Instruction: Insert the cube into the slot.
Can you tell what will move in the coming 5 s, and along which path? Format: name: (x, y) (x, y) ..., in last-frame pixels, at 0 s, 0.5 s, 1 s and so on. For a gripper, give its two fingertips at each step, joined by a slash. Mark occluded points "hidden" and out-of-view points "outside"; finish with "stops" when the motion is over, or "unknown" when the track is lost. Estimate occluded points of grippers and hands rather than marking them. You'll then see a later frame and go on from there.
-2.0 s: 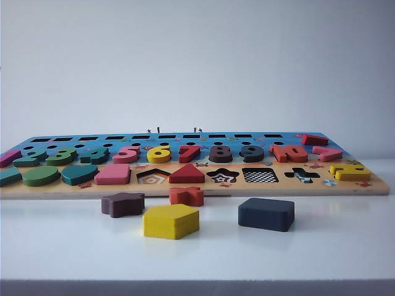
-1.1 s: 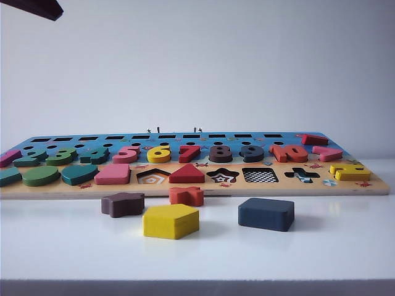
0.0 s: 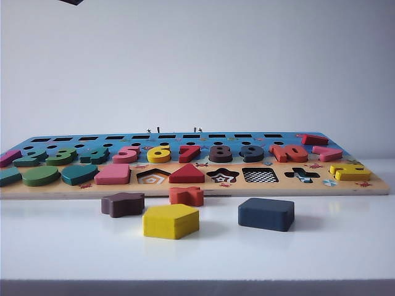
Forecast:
dark blue square block: (267, 214) (267, 214) (267, 214) (267, 214) (267, 214) (267, 214) (267, 214) (267, 214) (268, 214) (269, 212) (268, 193)
robot's left gripper: (76, 0)/(76, 0) outside outside outside outside outside outside outside stops
robot's right gripper: outside outside outside outside (355, 23)/(365, 59) (279, 82)/(314, 109) (250, 145)/(293, 158) (241, 180)/(275, 180) (240, 217)/(273, 207) (250, 219)/(270, 212) (253, 204)/(268, 201)

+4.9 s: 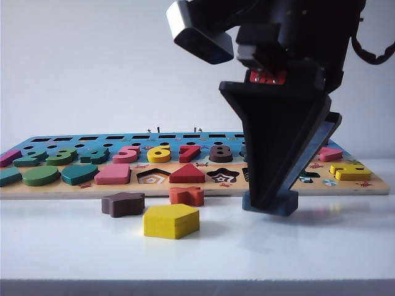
dark blue square block: (270, 201) (248, 128) (254, 123) (263, 141) (259, 158) (259, 165) (259, 166) (260, 171) stops
robot's right gripper: (253, 214)/(268, 209) (226, 126)/(252, 134) (234, 120)/(261, 127) (244, 140)/(272, 145) (239, 161)/(268, 165) (239, 165)/(268, 169) (240, 165)/(269, 169) (238, 165)/(272, 169) (239, 160)/(278, 164) (234, 127)/(266, 135) (219, 136)/(220, 136)

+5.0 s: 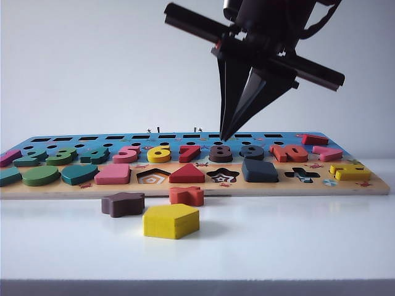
robot's right gripper: (219, 135)/(220, 135) (223, 162)/(225, 162) (238, 165)/(239, 166) (243, 166)/(244, 166) (227, 142)/(228, 142) (221, 94)/(221, 94) (272, 73)/(273, 73) (361, 84)/(362, 85) outside outside outside

